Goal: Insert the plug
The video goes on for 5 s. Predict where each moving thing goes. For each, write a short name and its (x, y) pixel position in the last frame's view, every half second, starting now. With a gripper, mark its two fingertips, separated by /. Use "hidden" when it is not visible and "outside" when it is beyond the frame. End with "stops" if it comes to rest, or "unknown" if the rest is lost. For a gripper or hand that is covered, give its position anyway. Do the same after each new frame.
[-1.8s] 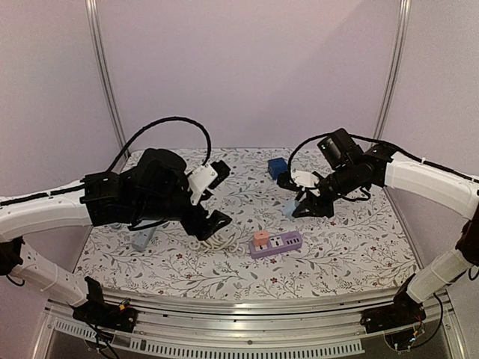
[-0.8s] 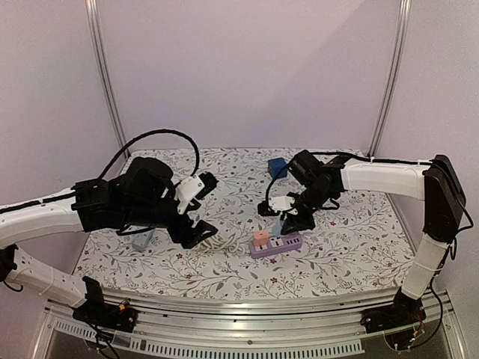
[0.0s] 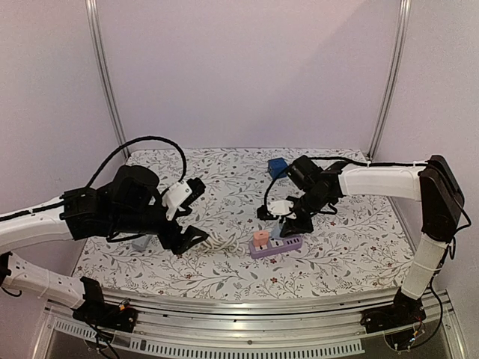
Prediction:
light blue plug adapter: (277, 232) (278, 232) (284, 239) (290, 246) (291, 249) (290, 251) hidden hidden (290, 251) stops
purple power strip: (275, 245) (275, 245) (281, 251) (287, 257) (288, 261) stops
pink plug adapter: (261, 238) (261, 238) (267, 242) (273, 246) stops
white coiled cord: (219, 243) (219, 243) (223, 243) (228, 243) stops
robot's left gripper: (191, 212)/(207, 236) (187, 212)/(204, 235) (188, 214)/(205, 237) (188, 217)/(205, 239) (189, 217)/(205, 239) (188, 216)/(204, 239) (187, 215)/(203, 238) (185, 213)/(202, 236) (178, 194)/(202, 219) (174, 180)/(201, 202) (178, 180)/(207, 199)
robot's right gripper: (282, 236)/(281, 228) (284, 236)/(282, 228) (285, 237)/(284, 229) (293, 248)/(292, 241) (297, 252)/(296, 245) (291, 255)/(292, 247) (286, 263)/(288, 250) (280, 263)/(284, 236) (273, 245)/(280, 215) (267, 205)/(284, 181) (279, 155)/(304, 146)

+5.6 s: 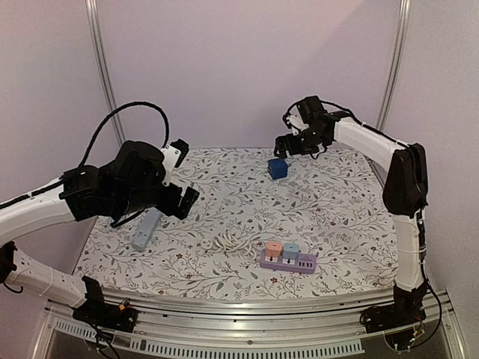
dark blue cube adapter: (278, 168) (278, 168) (278, 169) (277, 169) (277, 168) (281, 139) (289, 142) (297, 146) (302, 153) (305, 155) (306, 156)
robot's left gripper: (166, 177)/(197, 195) (168, 177)/(199, 194) (167, 178)/(198, 195) (167, 178)/(197, 195) (162, 180)/(193, 195) (148, 184)/(180, 194) (142, 194)/(173, 200) (136, 202)/(166, 205) (131, 209)/(160, 210) (132, 223)/(158, 224) (128, 234)/(151, 236)
robot's right gripper: (276, 154)/(299, 150) (275, 168)/(297, 163) (273, 168)/(293, 163) (275, 167)/(287, 164) (274, 168)/(286, 164) (279, 140)/(292, 137) (287, 141)/(301, 138) (295, 146)/(310, 143) (299, 153)/(314, 150) (303, 156)/(318, 153) (304, 156)/(319, 153)

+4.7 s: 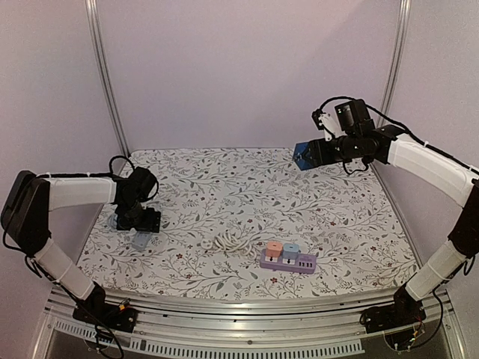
dark blue cube adapter: (305, 156) (306, 156) (308, 160) (308, 163) (310, 166) (309, 169) (317, 213) (320, 212) (326, 205) (328, 204) (328, 202)
light blue power strip: (147, 229) (146, 228) (153, 216) (196, 177) (241, 210) (246, 231) stops
light blue bundled cord: (120, 215) (120, 215) (131, 212) (206, 193) (256, 208) (263, 209) (263, 209) (263, 209) (263, 209) (264, 208) (267, 204)
robot's left gripper: (130, 228)/(156, 230) (130, 234)/(150, 236) (142, 225)/(154, 225) (183, 183)/(194, 179) (215, 151)/(215, 150) (213, 169)/(223, 163) (214, 205)/(232, 204) (227, 209)/(246, 212) (233, 211)/(250, 217) (240, 211)/(246, 214) (243, 207)/(244, 208)
robot's right gripper: (303, 156)/(319, 153) (304, 156)/(319, 153) (306, 160)/(321, 158) (306, 162)/(322, 160) (308, 166)/(323, 164) (307, 167)/(323, 165) (313, 211)/(329, 209) (314, 211)/(330, 209) (322, 204)/(338, 204) (325, 202)/(341, 203) (324, 199)/(340, 200)

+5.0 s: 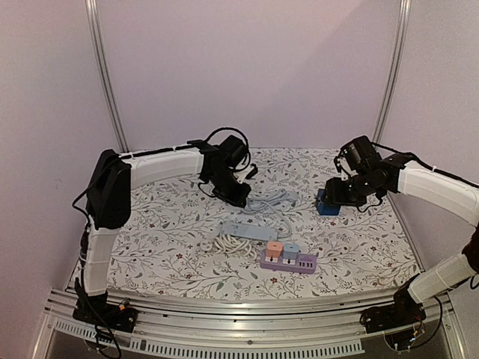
dark blue cube adapter: (328, 202) (326, 197) (324, 194) (322, 191) (323, 193) (325, 195) (328, 199) (331, 201) (330, 201) (324, 199) (312, 189)
light blue power strip: (249, 231) (233, 220) (212, 208) (191, 196) (200, 204) (212, 214) (222, 221) stops
light blue bundled cord: (267, 203) (243, 173) (209, 151) (174, 128) hidden hidden hidden (278, 210) (278, 234) stops
robot's left gripper: (243, 205)/(244, 205) (224, 172)/(225, 172) (172, 147)/(173, 148) (144, 131)/(145, 132) (186, 141)/(187, 142) (218, 163)/(220, 164) (237, 194)/(239, 195) (232, 219)/(242, 226) (231, 205)/(258, 224) (208, 207)/(236, 220) (241, 186)/(267, 202)
robot's right gripper: (324, 199)/(340, 200) (321, 194)/(337, 195) (319, 191)/(336, 191) (318, 189)/(334, 188) (318, 190)/(334, 189) (321, 192)/(338, 190) (324, 196)/(340, 195) (328, 199)/(344, 197) (329, 200)/(345, 199) (322, 197)/(337, 197) (307, 178)/(320, 179)

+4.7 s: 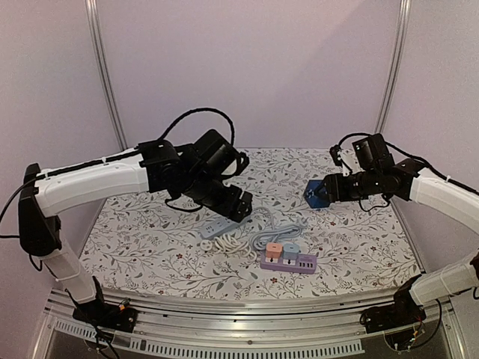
dark blue cube adapter: (317, 194) (308, 186) (298, 178) (293, 173) (290, 171) (288, 166) (295, 154) (306, 150) (311, 150) (313, 150) (308, 150)
robot's left gripper: (223, 200)/(250, 212) (255, 171)/(279, 191) (272, 160)/(293, 183) (279, 165)/(295, 186) (280, 164)/(293, 183) (271, 164)/(282, 186) (283, 142)/(294, 168) (292, 137)/(301, 165) (300, 141)/(308, 168) (302, 140)/(310, 169) (290, 140)/(305, 183)
robot's right gripper: (316, 192)/(331, 192) (304, 174)/(316, 176) (298, 172)/(310, 175) (294, 169)/(305, 173) (294, 169)/(304, 172) (302, 155)/(316, 164) (316, 148)/(312, 166) (325, 144)/(311, 164) (323, 143)/(310, 165) (318, 146)/(309, 162) (313, 146)/(305, 163)

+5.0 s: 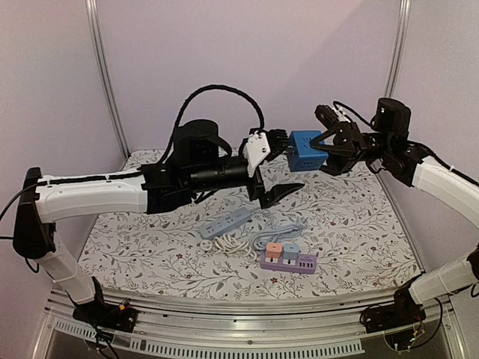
light blue plug adapter: (290, 251) (290, 251) (290, 251) (290, 251) (290, 251) (290, 251) (290, 251) (290, 256) (289, 260) (285, 269) (285, 271)
purple power strip: (288, 262) (288, 262) (288, 262) (288, 262) (288, 262) (288, 262) (288, 262) (287, 267) (286, 272) (282, 281) (282, 283)
pink plug adapter: (274, 249) (274, 249) (274, 249) (274, 249) (274, 249) (274, 249) (274, 250) (273, 254) (272, 257) (268, 264) (269, 266)
dark blue cube adapter: (308, 150) (296, 139) (299, 142) (322, 152) (325, 159) (318, 162) (313, 165) (312, 168) (312, 171) (313, 175) (318, 180)
light blue power strip: (225, 223) (225, 223) (225, 223) (225, 223) (225, 223) (225, 222) (225, 221) (232, 221) (241, 221) (254, 229) (255, 230)
light blue bundled cord: (276, 235) (276, 235) (276, 235) (276, 235) (276, 235) (276, 235) (276, 235) (280, 239) (285, 244) (288, 258) (288, 259)
robot's left gripper: (288, 142)/(302, 184) (238, 146)/(258, 186) (217, 171)/(237, 200) (226, 185)/(242, 205) (223, 206)/(235, 224) (219, 211)/(228, 226) (222, 216)/(227, 226) (229, 216)/(233, 226) (240, 217)/(243, 228) (253, 225)/(255, 237) (259, 218)/(263, 244)
robot's right gripper: (311, 145)/(304, 161) (298, 141)/(298, 145) (299, 146)/(306, 141) (320, 157)/(330, 151) (322, 163)/(333, 157) (314, 170)/(324, 164) (310, 169)/(321, 163) (310, 172)/(321, 165) (310, 177)/(321, 168) (310, 181)/(322, 171) (316, 186)/(328, 176)

